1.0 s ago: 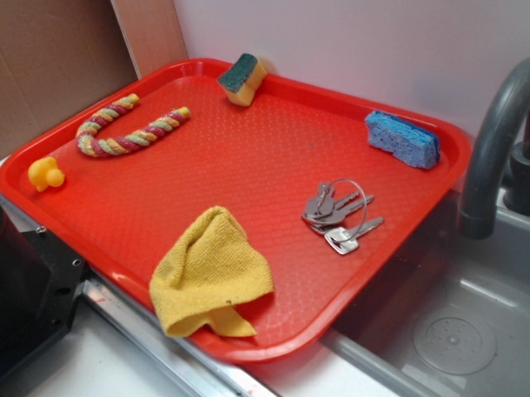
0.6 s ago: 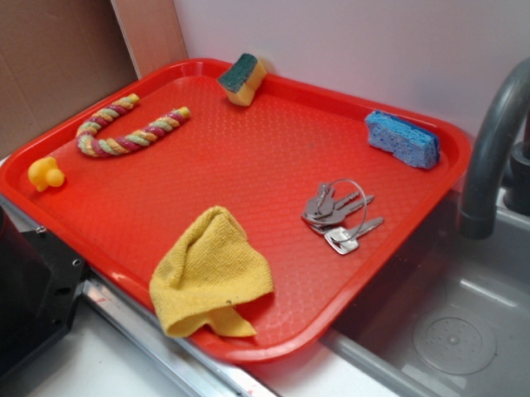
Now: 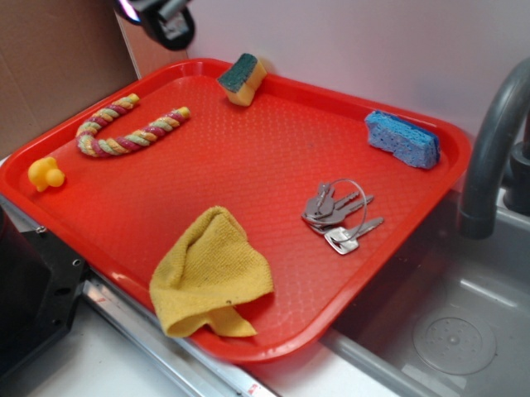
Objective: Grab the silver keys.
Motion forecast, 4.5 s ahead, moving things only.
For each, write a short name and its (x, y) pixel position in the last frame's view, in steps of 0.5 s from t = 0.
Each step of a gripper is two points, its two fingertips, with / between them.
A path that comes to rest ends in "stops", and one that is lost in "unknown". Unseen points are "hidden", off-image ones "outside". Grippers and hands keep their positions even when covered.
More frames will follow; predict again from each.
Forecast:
silver keys on a ring: (340, 216) (340, 216) (340, 216) (340, 216) (340, 216) (340, 216) (340, 216) (325, 201) (254, 128) (161, 56)
robot's right gripper: (144, 22)/(177, 38) (250, 90)/(265, 119) (257, 109)/(262, 148) (314, 139)/(320, 186) (359, 171)/(349, 219) (343, 167)/(329, 212) (359, 194)/(348, 232) (358, 212)/(353, 228) (276, 133)/(278, 141) (139, 22)/(149, 23)

